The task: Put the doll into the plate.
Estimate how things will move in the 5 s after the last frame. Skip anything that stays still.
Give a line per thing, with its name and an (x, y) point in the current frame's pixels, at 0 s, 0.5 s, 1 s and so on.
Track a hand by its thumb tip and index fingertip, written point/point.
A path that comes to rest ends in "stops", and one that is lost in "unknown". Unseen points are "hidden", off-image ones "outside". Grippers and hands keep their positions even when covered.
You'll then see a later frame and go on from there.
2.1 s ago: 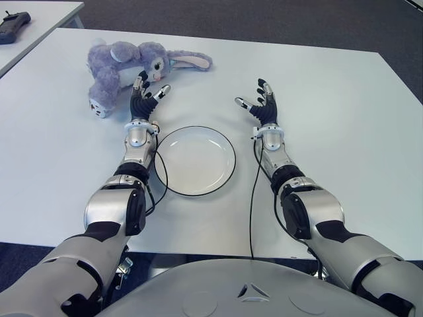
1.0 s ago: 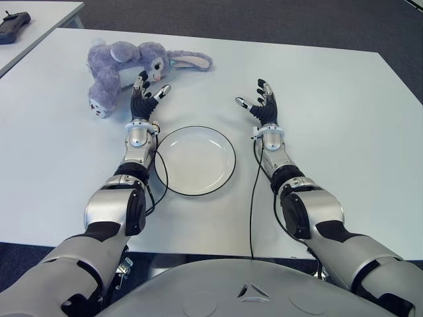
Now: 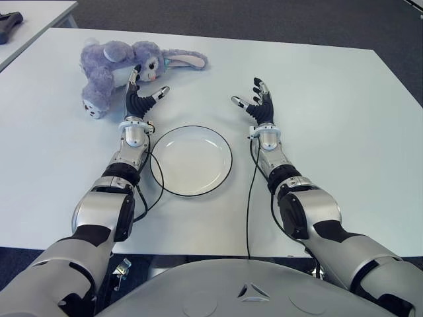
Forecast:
left robot hand: (168, 88)/(139, 65) (163, 87)/(134, 63) (158, 87)/(130, 61) (154, 80)/(128, 52) (151, 73)/(127, 43) (152, 67)/(130, 33) (159, 61)/(139, 20) (172, 75)/(152, 42) (169, 69)/(148, 31) (171, 67)/(149, 25) (170, 69)/(149, 26)

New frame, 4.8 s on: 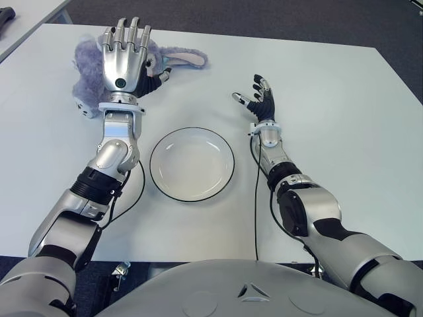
left robot hand: (170, 69)/(148, 26) (170, 69)/(149, 25) (168, 70)/(147, 26) (162, 71)/(140, 30) (158, 72)/(134, 34) (156, 74)/(132, 38) (156, 75)/(130, 41) (156, 75)/(130, 41) (156, 75)/(130, 42) (154, 71)/(129, 39) (150, 64)/(127, 33)

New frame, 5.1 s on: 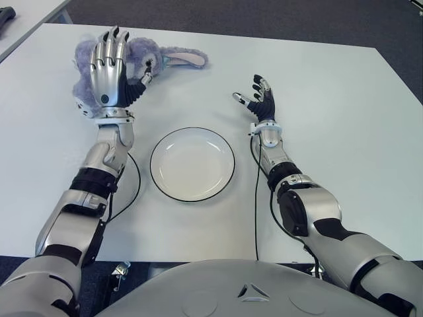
left robot hand: (149, 63)/(127, 32) (147, 58)/(125, 22) (145, 54)/(124, 17) (144, 52)/(125, 15) (144, 50)/(126, 13) (143, 49)/(126, 11) (144, 50)/(127, 12) (145, 49)/(128, 11) (146, 51)/(129, 13) (149, 55)/(133, 17) (150, 56)/(134, 18)

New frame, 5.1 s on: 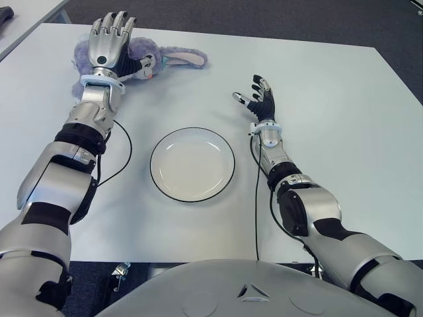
left robot hand: (150, 56)/(134, 18) (147, 56)/(131, 19) (144, 56)/(128, 19) (141, 56)/(126, 20) (140, 57)/(125, 22) (141, 56)/(126, 22) (141, 57)/(126, 23) (143, 60)/(131, 28) (141, 57)/(130, 26) (141, 61)/(132, 32) (139, 60)/(130, 34)

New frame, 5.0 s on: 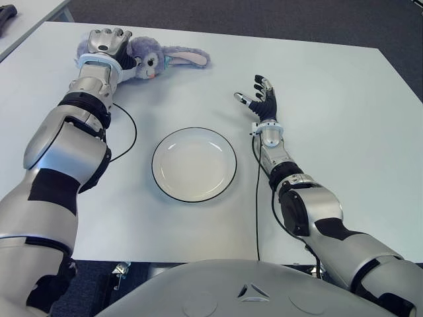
purple plush rabbit doll: (130, 65) (129, 67) (127, 69) (126, 71) (125, 72) stops
left robot hand: (139, 60)/(130, 34) (135, 57)/(127, 35) (129, 55)/(124, 36) (124, 52)/(121, 38) (123, 52)/(119, 39) (123, 53)/(119, 40) (129, 49)/(127, 37) (138, 44)/(137, 32) (153, 44)/(153, 33) (161, 49)/(163, 38) (157, 50)/(158, 39)

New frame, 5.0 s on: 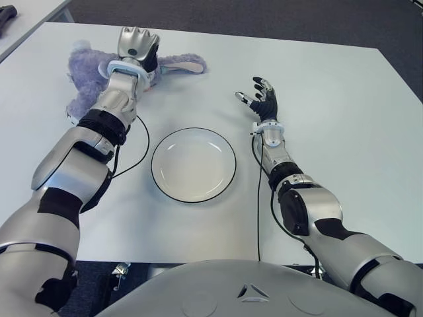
purple plush rabbit doll: (124, 75) (118, 69) (115, 64) stops
left robot hand: (156, 50)/(158, 39) (145, 67)/(137, 41) (146, 75)/(129, 48) (148, 75)/(130, 48) (149, 75)/(130, 49) (149, 73)/(130, 47) (148, 70)/(128, 43) (146, 64)/(125, 37) (143, 58)/(122, 31) (142, 49)/(122, 19) (145, 42)/(124, 13)

